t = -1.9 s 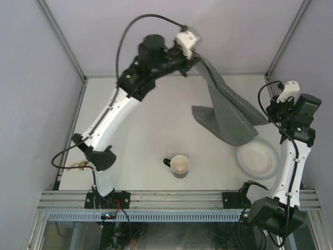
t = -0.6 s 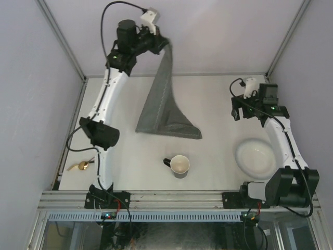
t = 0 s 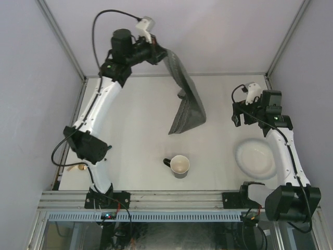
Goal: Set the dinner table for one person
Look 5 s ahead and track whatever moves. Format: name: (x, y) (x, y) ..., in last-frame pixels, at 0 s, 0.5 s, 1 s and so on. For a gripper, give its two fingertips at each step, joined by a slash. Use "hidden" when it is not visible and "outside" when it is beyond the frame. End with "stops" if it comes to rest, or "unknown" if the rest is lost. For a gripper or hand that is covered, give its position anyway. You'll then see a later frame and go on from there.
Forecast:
gray cloth placemat: (187, 100) (149, 90) (153, 105) (191, 104) (185, 112) (179, 121) stops
robot's left gripper: (170, 51)/(170, 51) (139, 35)/(139, 35) (165, 38)/(165, 38) (192, 47)/(192, 47) (158, 93)/(158, 93) (140, 123)/(140, 123) (138, 127)/(138, 127) stops
robot's right gripper: (232, 118)/(248, 113) (224, 117)/(239, 110) (223, 116)/(238, 109) (223, 118)/(237, 112) (211, 117)/(224, 110) (201, 100)/(214, 93) (174, 94)/(185, 87) (178, 105)/(187, 99) (181, 102)/(192, 96) (183, 97)/(195, 90) (185, 100)/(196, 93)

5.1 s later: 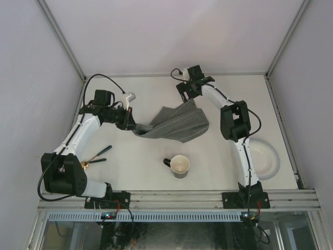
gray cloth placemat: (177, 122) (177, 122) (177, 123) (177, 123) (177, 119) (175, 101) (176, 102) (179, 107) (176, 116) (175, 94) (174, 73)
robot's left gripper: (138, 128)/(138, 128) (138, 128)/(138, 128) (139, 129)/(139, 129) (139, 129)/(139, 129) (138, 127)/(138, 127) (132, 86)/(132, 86) (123, 72)/(123, 72) (107, 75)/(107, 75) (127, 74)/(127, 74) (129, 52)/(129, 52) (126, 53)/(126, 53)
robot's right gripper: (185, 100)/(196, 94) (185, 102)/(196, 96) (185, 105)/(196, 99) (188, 103)/(190, 102) (191, 100)/(191, 100) (212, 69)/(213, 69) (240, 70)/(241, 69) (254, 71)/(255, 70) (228, 68)/(229, 68) (225, 45)/(225, 45) (223, 53)/(223, 53)

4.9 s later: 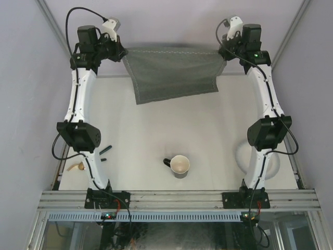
gray cloth placemat: (174, 73) (176, 77) (174, 99) (171, 75) (169, 53) (174, 97) (177, 118) (177, 124) (178, 127) (175, 131) (175, 131)
robot's left gripper: (126, 51)/(126, 51) (110, 54)/(110, 54) (107, 57)/(107, 57) (118, 34)/(118, 34) (115, 36)/(115, 36) (131, 113)/(131, 113) (135, 123)/(135, 123) (132, 128)/(132, 128) (126, 124)/(127, 124) (122, 108)/(124, 109) (129, 92)/(131, 92)
robot's right gripper: (222, 51)/(223, 51) (243, 47)/(243, 47) (238, 46)/(238, 46) (228, 22)/(228, 22) (223, 29)/(223, 28) (217, 118)/(217, 118) (218, 137)/(218, 137) (217, 145)/(217, 145) (216, 159)/(223, 149) (212, 126)/(225, 116) (208, 108)/(223, 101)

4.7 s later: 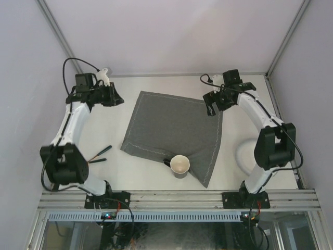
gray cloth placemat: (175, 131) (175, 131) (175, 131) (175, 131) (175, 131) (175, 131) (175, 131) (176, 129) (178, 124) (181, 118) (183, 117)
robot's left gripper: (122, 101)/(124, 101) (130, 86)/(140, 85) (132, 85)/(142, 82) (125, 95)/(134, 92) (96, 82)/(107, 79) (87, 84)/(100, 82) (86, 84)/(99, 83) (85, 86)/(98, 84) (85, 86)/(98, 84) (87, 87)/(100, 86) (110, 91)/(122, 92)
robot's right gripper: (209, 114)/(223, 107) (212, 109)/(227, 103) (217, 107)/(232, 103) (215, 106)/(228, 105) (216, 104)/(227, 104) (218, 105)/(227, 105) (218, 108)/(221, 109) (219, 105)/(219, 105) (215, 95)/(216, 95) (215, 83)/(215, 83) (209, 84)/(224, 80)

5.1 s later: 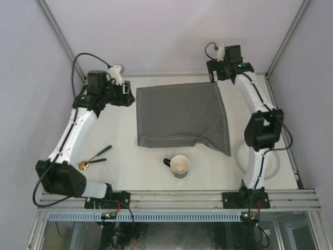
gray cloth placemat: (183, 117) (183, 117) (183, 117) (183, 117) (183, 118) (181, 123) (180, 127) stops
robot's left gripper: (123, 98)/(134, 99) (127, 126)/(137, 128) (138, 140)/(146, 142) (147, 143)/(148, 143) (148, 146)/(148, 146) (148, 159)/(148, 159) (147, 159)/(147, 159) (148, 147)/(148, 147) (146, 148)/(146, 148) (146, 147)/(146, 147) (148, 145)/(148, 145)
robot's right gripper: (211, 79)/(227, 75) (236, 109)/(253, 106) (240, 110)/(259, 107) (242, 112)/(260, 110) (242, 111)/(260, 109) (232, 113)/(249, 109) (204, 129)/(216, 121) (187, 98)/(198, 91) (183, 101)/(193, 95) (175, 105)/(185, 100) (175, 106)/(185, 102)

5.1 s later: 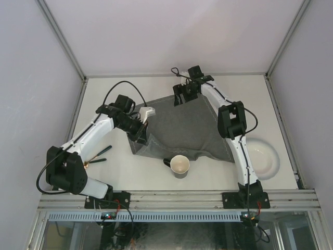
gray cloth placemat: (180, 128) (178, 129) (178, 128) (178, 128) (178, 128) (178, 128) (178, 128) (178, 128) (179, 127) (175, 122) (172, 120)
robot's left gripper: (148, 144)/(148, 144) (149, 145)/(149, 145) (137, 131)/(143, 133) (132, 126)/(139, 128) (119, 110)/(126, 110) (123, 104)/(128, 102) (120, 110)/(125, 107) (125, 110)/(130, 107) (129, 108)/(129, 108) (129, 94)/(129, 94) (128, 91)/(134, 88)
robot's right gripper: (176, 105)/(186, 101) (179, 103)/(189, 100) (188, 98)/(199, 96) (191, 92)/(203, 90) (197, 94)/(210, 90) (212, 96)/(225, 93) (241, 96)/(258, 93) (256, 108)/(274, 107) (258, 111)/(277, 111) (257, 113)/(276, 113) (257, 113)/(275, 113)

